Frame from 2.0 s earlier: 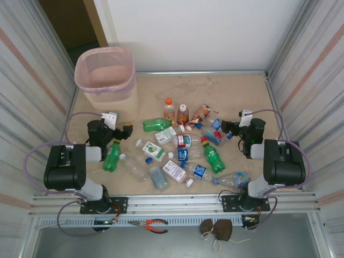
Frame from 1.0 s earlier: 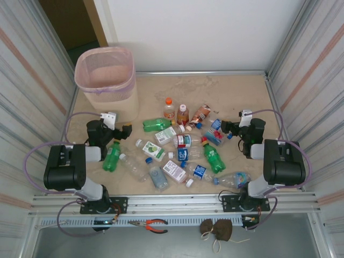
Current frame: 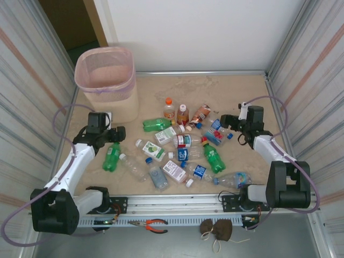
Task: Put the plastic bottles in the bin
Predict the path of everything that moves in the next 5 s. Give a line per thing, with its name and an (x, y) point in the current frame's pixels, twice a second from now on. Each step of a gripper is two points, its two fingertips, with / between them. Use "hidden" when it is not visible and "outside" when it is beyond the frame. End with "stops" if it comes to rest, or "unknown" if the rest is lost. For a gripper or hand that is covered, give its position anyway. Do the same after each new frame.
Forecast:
green soda bottle: (112, 156) (112, 156) (112, 156) (112, 156) (109, 137) (106, 101) (108, 66) (115, 69) (120, 75) hidden hidden
robot's left gripper: (105, 132)/(122, 132) (111, 139)/(123, 140) (114, 140)/(122, 142) (115, 141)/(121, 142) (110, 124)/(116, 125) (104, 77)/(111, 78) (99, 37)/(105, 37) (112, 52)/(117, 51) (122, 75)/(127, 75) (125, 91)/(130, 91) (123, 89)/(132, 87)
robot's right gripper: (223, 118)/(239, 119) (221, 122)/(237, 124) (222, 122)/(238, 124) (223, 122)/(238, 124) (224, 118)/(239, 120) (227, 114)/(243, 115) (230, 113)/(247, 115) (231, 113)/(248, 115) (230, 115)/(247, 117) (228, 117)/(245, 119) (226, 119)/(242, 121)

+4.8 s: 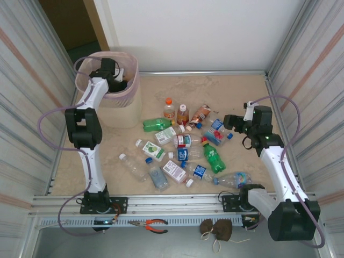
clear unlabeled bottle with white cap: (134, 168) (134, 168) (134, 168) (134, 168) (134, 168) (134, 168) (134, 168) (134, 168) (134, 168) (134, 168) (126, 158)
robot's left gripper: (125, 93)/(132, 91) (120, 82)/(130, 81) (112, 67)/(123, 66) (103, 88)/(114, 84) (107, 133)/(116, 126) (115, 155)/(121, 148) (120, 160)/(125, 152) (122, 158)/(126, 151) (122, 158)/(126, 152) (123, 158)/(126, 154) (114, 146)/(118, 142)
robot's right gripper: (227, 118)/(243, 120) (224, 119)/(240, 121) (220, 126)/(236, 127) (220, 125)/(236, 126) (219, 126)/(235, 126) (218, 128)/(235, 128) (219, 129)/(235, 130) (220, 130)/(236, 130) stops

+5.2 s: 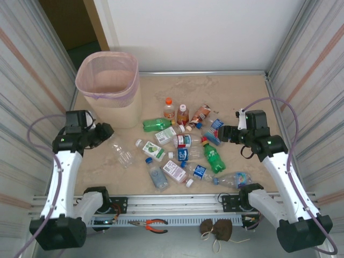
clear unlabeled bottle with white cap: (121, 150) (106, 121) (99, 74) (107, 71) (116, 82) hidden hidden hidden hidden hidden hidden
robot's left gripper: (108, 134)/(112, 130) (96, 97)/(102, 97) (87, 48)/(93, 49) (102, 50)/(107, 51) (115, 78)/(120, 79) (115, 94)/(120, 94) (113, 91)/(120, 91) (110, 81)/(118, 80) (97, 68)/(105, 67) (96, 70)/(104, 69) (99, 68)/(108, 68)
robot's right gripper: (221, 132)/(237, 132) (222, 127)/(239, 128) (223, 124)/(240, 125) (222, 123)/(239, 124) (221, 123)/(238, 123) (219, 125)/(236, 125) (216, 127)/(230, 127) (194, 115)/(206, 113) (177, 107)/(186, 104) (179, 107)/(185, 105) (182, 103)/(187, 102)

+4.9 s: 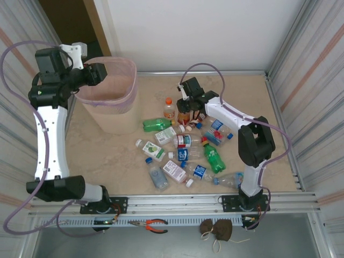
amber tea bottle with white cap: (184, 114) (190, 101) (186, 116) (184, 117) (183, 119) (182, 119) (174, 112) (137, 80) (111, 67) (102, 84) hidden
robot's left gripper: (98, 68)/(106, 68) (122, 69)/(131, 75) (164, 92)/(169, 108) (183, 113)/(184, 128) (185, 117)/(185, 131) (184, 119)/(184, 131) (178, 114)/(179, 124) (136, 70)/(144, 78) (101, 70)/(111, 73) (97, 84)/(106, 87) (100, 101)/(108, 103)
robot's right gripper: (181, 106)/(186, 104) (191, 91)/(197, 90) (189, 106)/(193, 103) (184, 110)/(188, 106) (186, 112)/(189, 108) (186, 111)/(189, 107) (196, 103)/(209, 94) (224, 93)/(240, 92) (224, 97)/(239, 97) (225, 99)/(240, 101) (225, 101)/(240, 102)

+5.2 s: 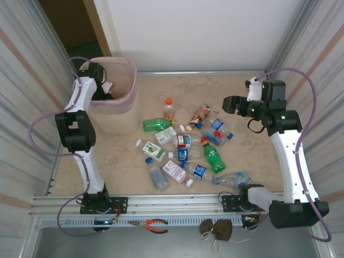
clear bottle with orange cap: (169, 110) (169, 110) (169, 110) (169, 110) (169, 110) (169, 110) (169, 110) (171, 107) (175, 103) (181, 100) (178, 102)
robot's left gripper: (100, 106)/(109, 108) (101, 114)/(113, 116) (101, 112)/(115, 114) (97, 96)/(112, 97) (94, 85)/(109, 85) (96, 81)/(112, 82) (98, 79)/(113, 80) (98, 78)/(113, 79) (109, 75)/(123, 82) (134, 79)/(146, 91) (157, 89)/(165, 102)
robot's right gripper: (225, 102)/(239, 104) (225, 103)/(240, 105) (225, 104)/(239, 105) (210, 105)/(223, 104) (180, 104)/(192, 101) (162, 102)/(172, 98) (162, 100)/(171, 97) (165, 100)/(170, 98) (173, 91)/(178, 89) (182, 88)/(187, 87) (183, 87)/(188, 86)

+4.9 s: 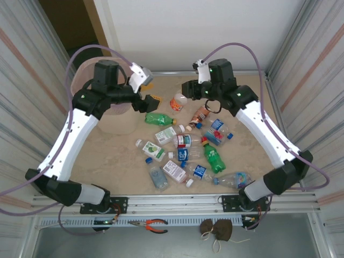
clear bottle with orange cap: (178, 102) (176, 105) (175, 106) (173, 103) (159, 84) (128, 67) (113, 71) (115, 82) (115, 88) (112, 92) (115, 95)
robot's left gripper: (153, 87)/(162, 100) (172, 97)/(177, 113) (180, 98)/(183, 112) (181, 99)/(183, 111) (167, 84)/(172, 94) (114, 59)/(123, 58) (105, 73)/(110, 64) (112, 87)/(114, 78) (114, 95)/(116, 85) (115, 97)/(117, 84) (113, 90)/(115, 76)
robot's right gripper: (182, 87)/(187, 86) (183, 90)/(188, 89) (183, 91)/(187, 90) (182, 92)/(189, 91) (212, 79)/(226, 80) (220, 81)/(233, 83) (221, 83)/(234, 86) (223, 86)/(236, 89) (222, 90)/(235, 93) (220, 92)/(232, 96) (216, 96)/(228, 100)

